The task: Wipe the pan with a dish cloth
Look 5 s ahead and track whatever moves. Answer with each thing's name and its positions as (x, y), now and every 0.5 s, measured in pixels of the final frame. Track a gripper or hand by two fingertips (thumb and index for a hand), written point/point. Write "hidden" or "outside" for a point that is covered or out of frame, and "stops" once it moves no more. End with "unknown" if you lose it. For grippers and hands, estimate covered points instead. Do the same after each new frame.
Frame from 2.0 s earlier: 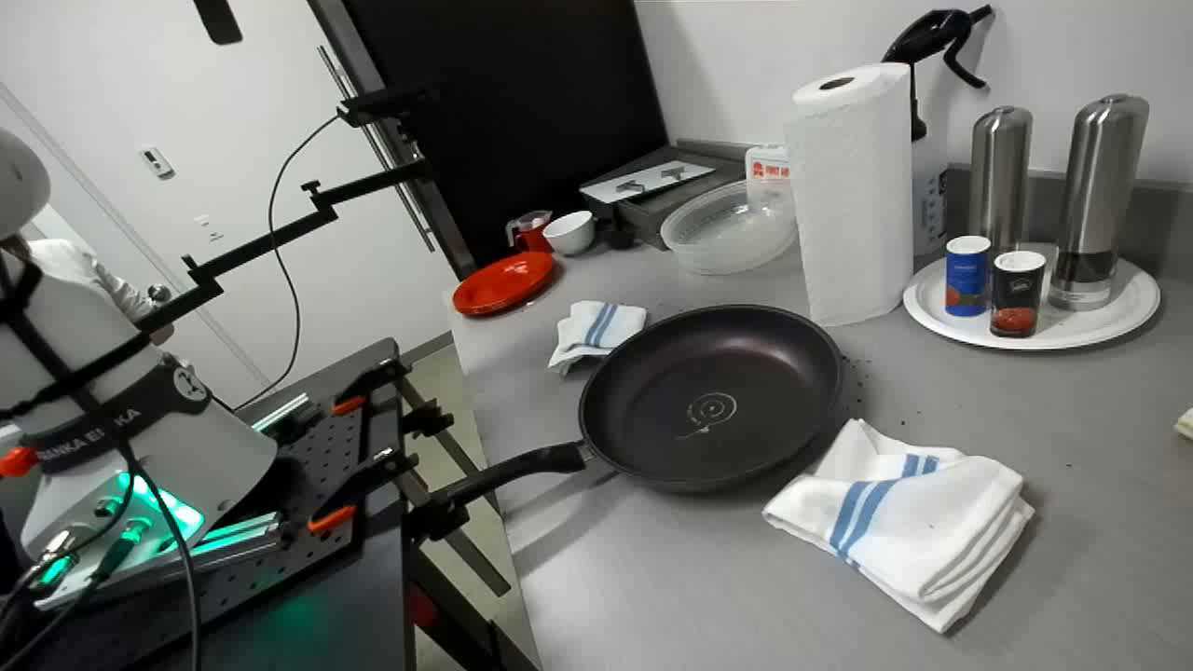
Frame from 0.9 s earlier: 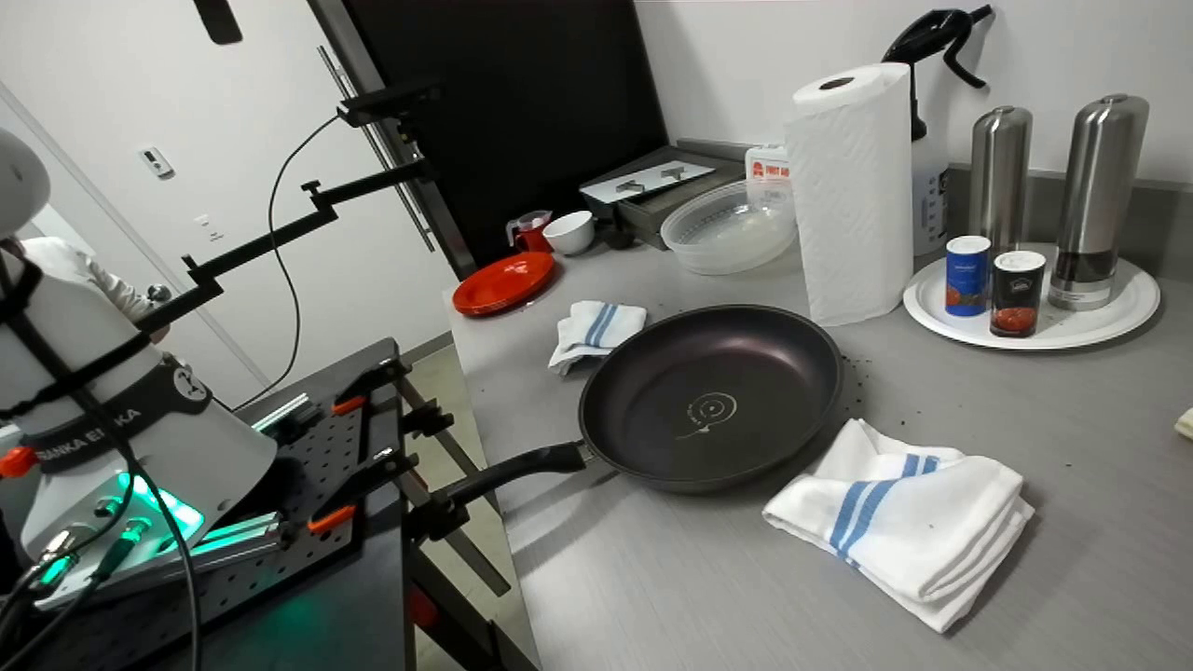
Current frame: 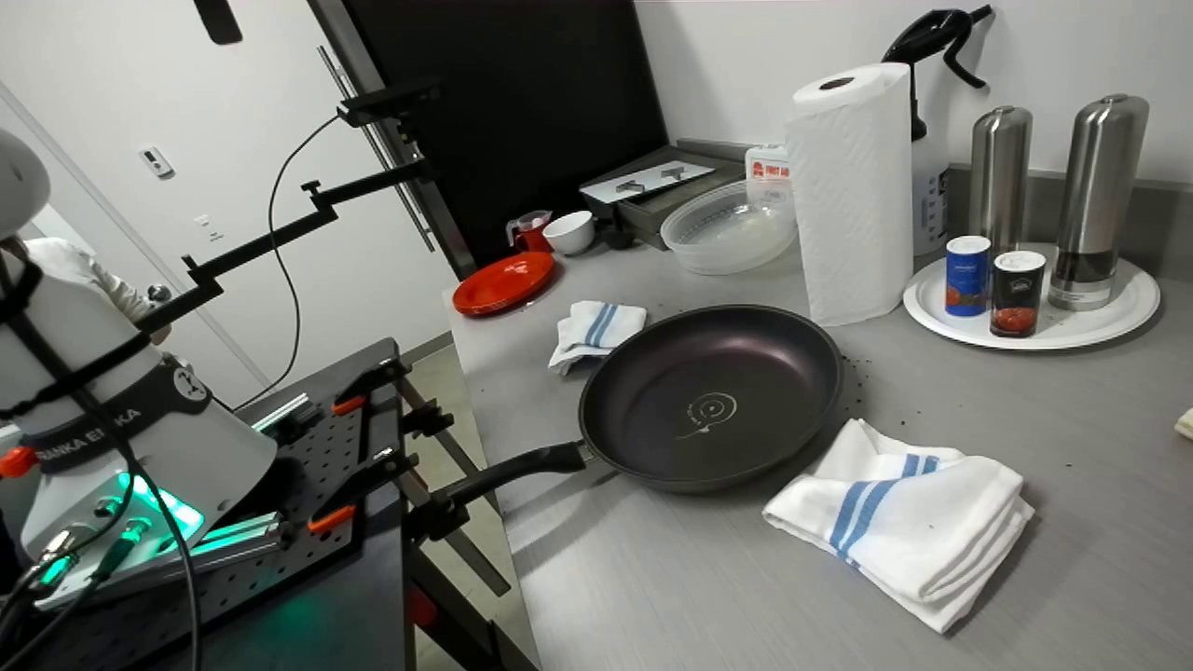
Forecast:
human hand: outside outside (175, 339)/(196, 354) (227, 332)/(250, 344) (266, 326)/(288, 335) (292, 349)/(311, 356) (302, 354)/(322, 360) outside outside (170, 330)/(190, 337) outside
gripper: outside/(230, 38) (204, 47)/(248, 84) (328, 181)/(336, 178) (417, 256)/(407, 244) (485, 281)/(470, 269) (530, 292)/(514, 281) (558, 312)/(541, 299) (567, 313)/(549, 301) stops

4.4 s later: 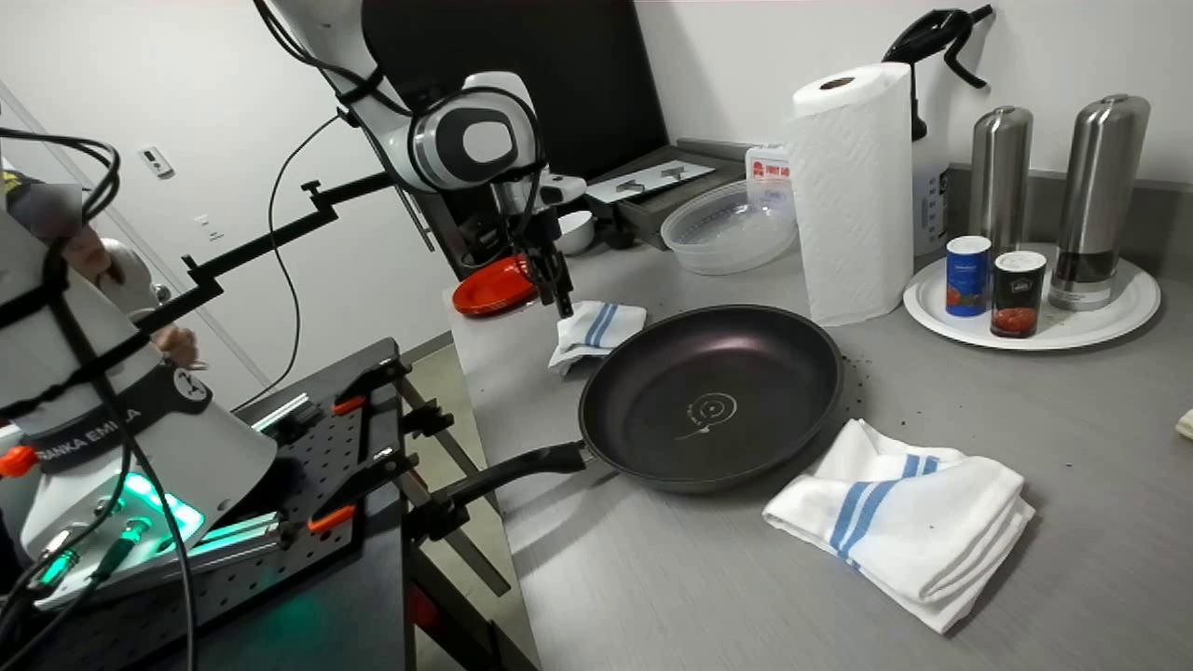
white dish cloth with blue stripes: (596, 334) (596, 334) (596, 334) (596, 334) (594, 335) (593, 334) (596, 329) (605, 318) (614, 292) (625, 266) (642, 284)
gripper: (568, 315)/(551, 303) (569, 315)/(551, 303) (577, 308)/(560, 294) (597, 318)/(573, 303) (602, 335)/(572, 322) (601, 334)/(584, 328) (597, 329)/(591, 328) (602, 323)/(597, 321) (612, 285)/(607, 284) (621, 254)/(616, 254) (637, 274)/(632, 274)

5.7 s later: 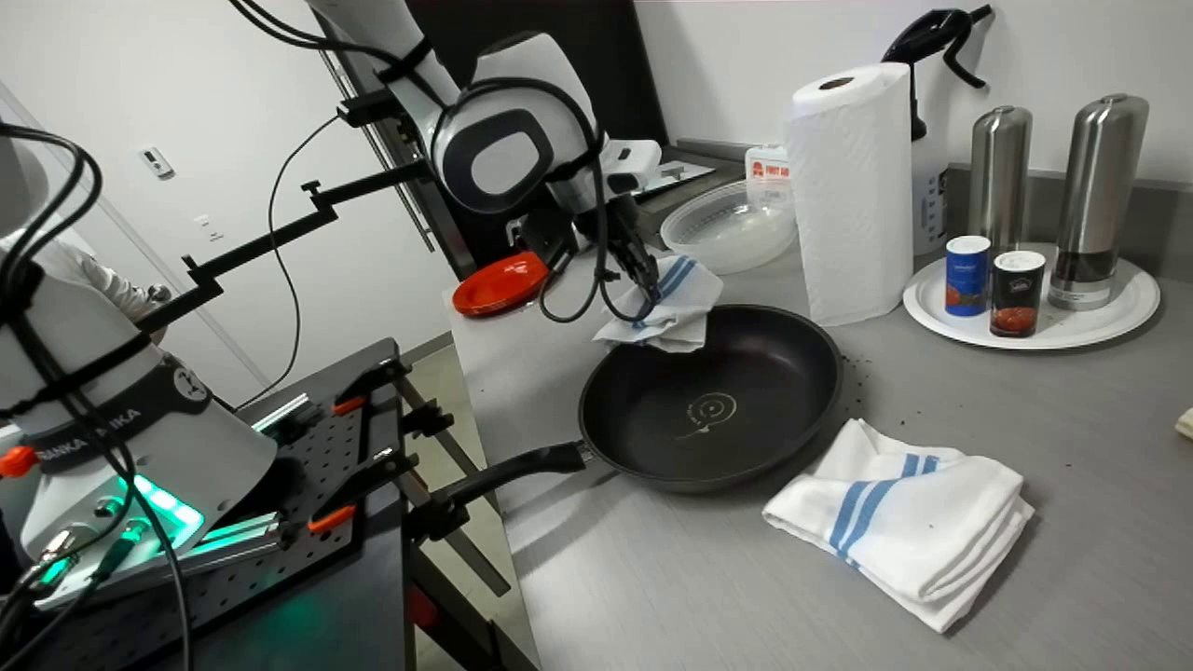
white dish cloth with blue stripes: (664, 306) (676, 332) (667, 348) (659, 357) (664, 367) (679, 380) (708, 394) (739, 409) (759, 386) (756, 324) (705, 254)
gripper: (657, 299)/(652, 295) (677, 324)/(672, 318) (663, 345)/(658, 339) (652, 356)/(648, 350) (664, 373)/(659, 368) (679, 380)/(675, 375) (706, 401)/(702, 396) (746, 418)/(741, 413) (761, 390)/(757, 387) (758, 323)/(753, 322) (701, 230)/(696, 228)

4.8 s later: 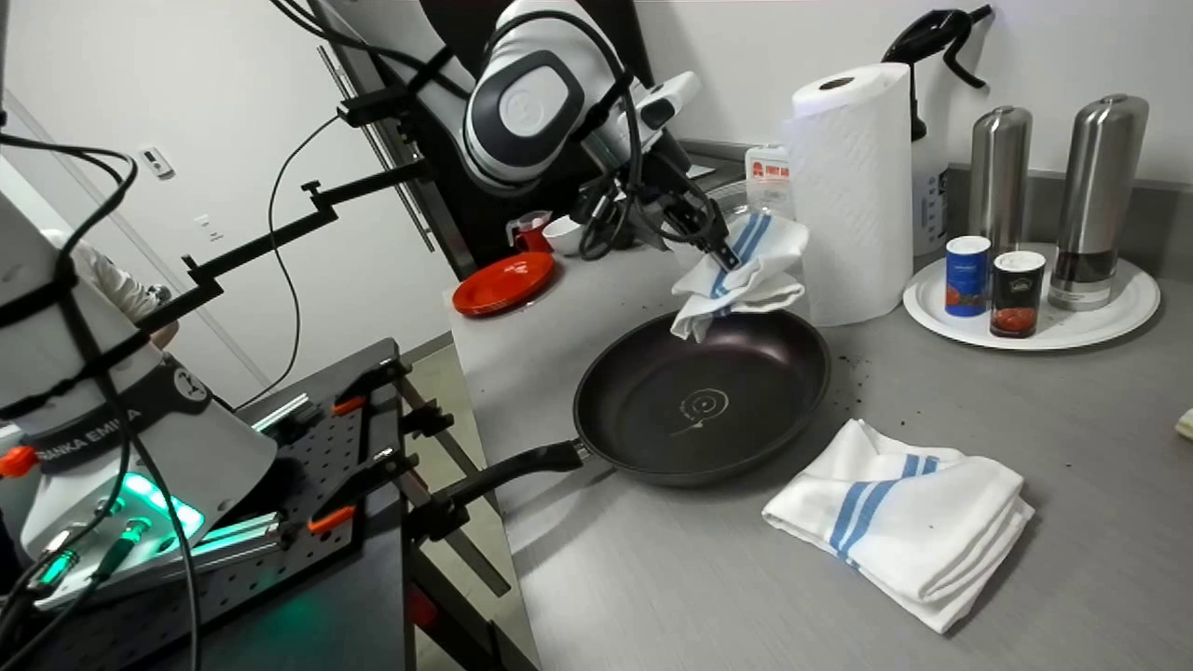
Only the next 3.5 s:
white dish cloth with blue stripes: (742, 272) (649, 227) (603, 263) (598, 296) (600, 312) stops
gripper: (733, 265)/(728, 264) (643, 217)/(639, 214) (598, 261)/(594, 258) (598, 296)/(595, 292) (604, 311)/(594, 300) (606, 314)/(585, 291) (619, 295)/(591, 278) (639, 278)/(611, 268)

